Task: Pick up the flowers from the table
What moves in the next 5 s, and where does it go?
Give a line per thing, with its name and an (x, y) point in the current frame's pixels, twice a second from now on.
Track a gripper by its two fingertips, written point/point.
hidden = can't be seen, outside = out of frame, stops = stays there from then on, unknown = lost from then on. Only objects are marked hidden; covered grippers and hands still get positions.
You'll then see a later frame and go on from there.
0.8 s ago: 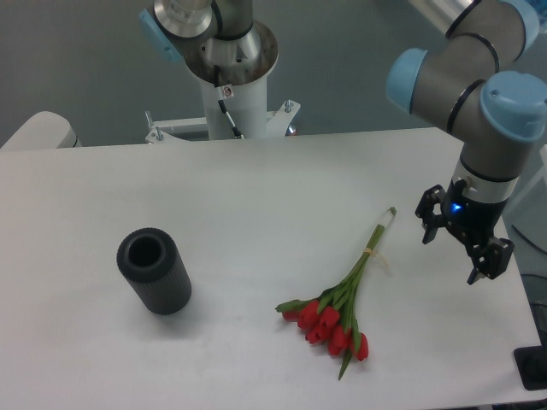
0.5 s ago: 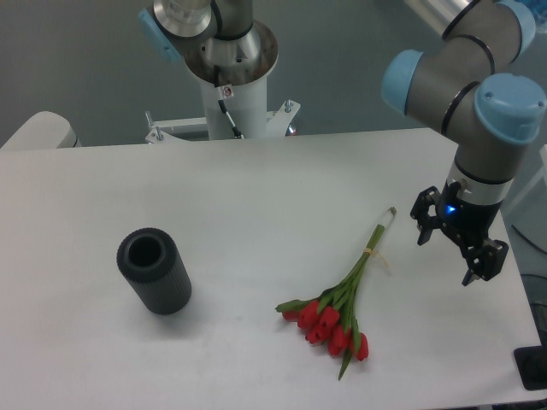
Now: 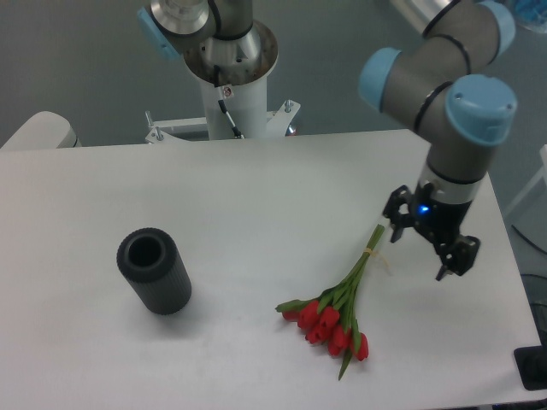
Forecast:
red tulip bouquet: (340, 304) (340, 304) (340, 304) (340, 304) (340, 304) (340, 304) (340, 304) (335, 302) (331, 301) (330, 301) (323, 307)
gripper: (439, 274)/(397, 239) (405, 276)/(360, 249) (384, 280)/(340, 260) (366, 282)/(324, 262) (360, 290)/(319, 270) (361, 293)/(320, 273) (357, 296)/(317, 275) (355, 296)/(319, 279) (349, 296)/(327, 285) (349, 295)/(331, 287) (348, 295)/(336, 289)

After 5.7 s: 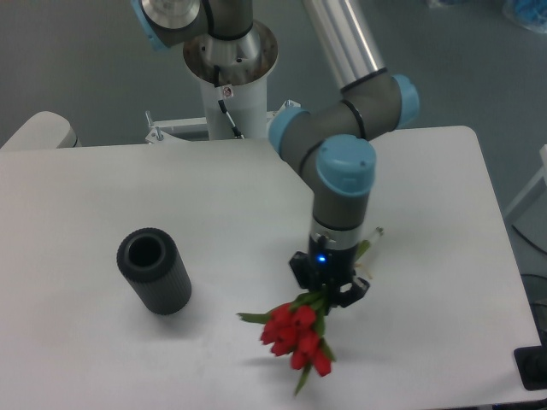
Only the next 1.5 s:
red tulip bouquet: (313, 316) (248, 310) (231, 301) (234, 295)
gripper: (333, 311)/(321, 305) (258, 318)/(245, 311) (251, 310)/(237, 302) (253, 299)/(238, 291)

